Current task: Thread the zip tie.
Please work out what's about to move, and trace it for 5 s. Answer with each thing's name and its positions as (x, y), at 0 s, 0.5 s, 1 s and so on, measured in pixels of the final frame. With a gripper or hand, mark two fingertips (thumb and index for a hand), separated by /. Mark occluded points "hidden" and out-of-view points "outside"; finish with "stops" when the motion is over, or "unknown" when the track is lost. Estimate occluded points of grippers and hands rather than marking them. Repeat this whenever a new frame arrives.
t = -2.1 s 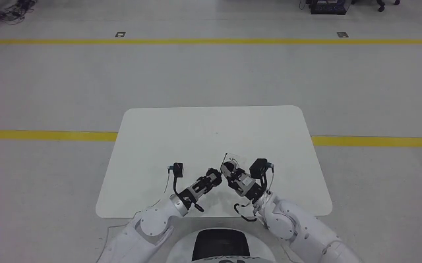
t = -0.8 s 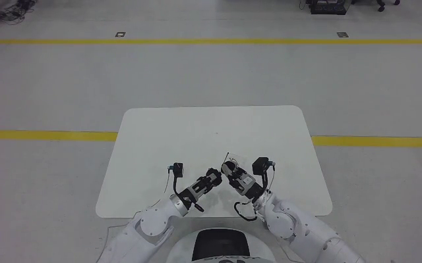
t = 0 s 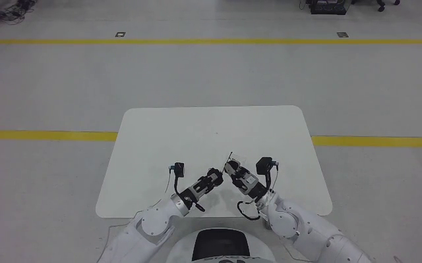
black zip tie: (227, 162) (228, 162) (231, 163) (234, 164) (238, 165) (242, 165) (242, 164) (242, 164) (242, 164) (241, 164) (235, 165)
hand on the right: (226, 164)/(228, 162) (227, 164)/(229, 161) (230, 165)/(232, 162) (233, 166)/(236, 164) (237, 167)/(240, 165) (240, 166)/(244, 165) (240, 166)/(243, 164) (240, 166)/(243, 164) (240, 166)/(243, 164) (239, 166)/(242, 164) (233, 167)/(236, 165)
robot's right gripper: (225, 164)/(225, 164) (226, 163)/(226, 163) (231, 162)/(231, 162) (232, 163)/(232, 163) (239, 167)/(239, 167) (240, 165)/(241, 164) (240, 165)/(241, 165) (240, 165)/(241, 165) (240, 165)/(241, 165) (240, 165)/(241, 165) (232, 166)/(232, 166)

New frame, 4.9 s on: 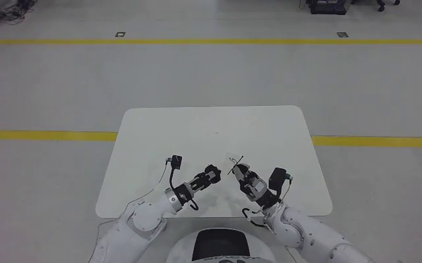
black zip tie: (235, 165) (231, 163) (229, 163) (228, 162) (228, 162) (226, 163) (225, 164) stops
hand on the right: (234, 167)/(237, 165) (230, 165)/(232, 163) (228, 164)/(231, 162) (228, 164)/(230, 161) (227, 164)/(229, 161) (225, 164)/(228, 162) (223, 165)/(227, 163) (223, 166)/(226, 165) stops
robot's right gripper: (234, 166)/(234, 166) (229, 165)/(229, 164) (229, 163)/(229, 163) (227, 162)/(228, 162) (227, 162)/(227, 162) (226, 163)/(226, 163) (224, 164)/(224, 164) stops

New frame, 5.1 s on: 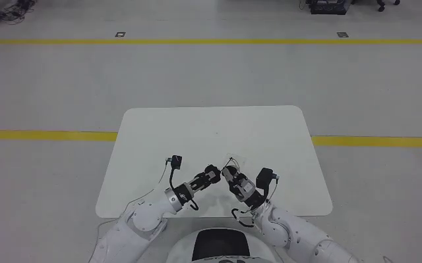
black zip tie: (224, 167) (224, 168) (220, 168) (216, 167) (215, 167) (214, 166) (214, 165) (216, 164) (221, 163) (228, 162) (232, 161)
hand on the left: (216, 172)/(220, 172) (216, 172)/(220, 172) (213, 171)/(216, 171) (208, 170)/(213, 170) (206, 170)/(212, 170) (206, 169)/(212, 170) (206, 169)/(212, 170) (208, 168)/(215, 169) (213, 167)/(220, 168) (220, 166)/(226, 167) (223, 165)/(230, 166)
hand on the right: (223, 170)/(226, 167) (224, 181)/(238, 170) (225, 179)/(238, 173) (225, 177)/(237, 175) (224, 175)/(234, 176) (233, 168)/(235, 178) (245, 167)/(236, 181) (254, 167)/(237, 183) (260, 164)/(237, 182) (260, 161)/(234, 179) (260, 157)/(234, 175)
robot's left gripper: (218, 170)/(218, 170) (218, 170)/(218, 170) (217, 170)/(217, 170) (212, 169)/(212, 169) (212, 169)/(212, 169) (213, 170)/(212, 170) (211, 168)/(211, 168) (212, 168)/(212, 168) (221, 166)/(221, 165) (224, 165)/(224, 165) (229, 163)/(229, 163)
robot's right gripper: (223, 168)/(224, 168) (224, 183)/(240, 167) (224, 183)/(240, 168) (227, 180)/(239, 172) (226, 178)/(236, 175) (232, 169)/(233, 179) (251, 168)/(237, 184) (249, 170)/(234, 185) (264, 164)/(236, 186) (260, 161)/(232, 184) (262, 154)/(231, 179)

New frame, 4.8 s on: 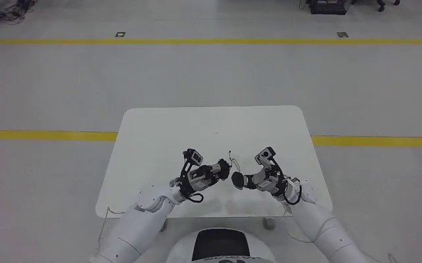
black zip tie: (231, 162) (234, 161) (232, 158) (230, 155) (228, 152) stops
hand on the left: (222, 166)/(229, 167) (224, 164)/(231, 165) (224, 162)/(230, 162) (223, 161)/(229, 160) stops
hand on the right: (260, 158)/(234, 176) (261, 156)/(234, 173) (257, 156)/(233, 171) (252, 157)/(232, 169) (246, 157)/(231, 167) (240, 159)/(231, 164) (237, 159)/(231, 162) (234, 160)/(232, 160) stops
robot's right gripper: (261, 156)/(231, 180) (261, 153)/(230, 179) (264, 152)/(231, 178) (254, 154)/(230, 174) (247, 157)/(229, 172) (241, 160)/(229, 169) (238, 160)/(229, 167) (237, 161)/(231, 166) (236, 159)/(231, 163) stops

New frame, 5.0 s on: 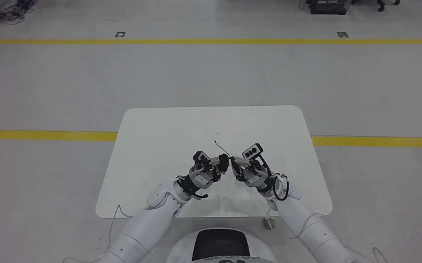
hand on the right: (232, 158)/(231, 158) (234, 157)/(233, 159) (235, 157)/(235, 159) (237, 157)/(237, 159) (238, 157)/(238, 159) stops
robot's right gripper: (233, 159)/(231, 161) (232, 160)/(232, 160) (234, 160)/(234, 160) (237, 159)/(236, 160) (238, 159)/(237, 160) stops

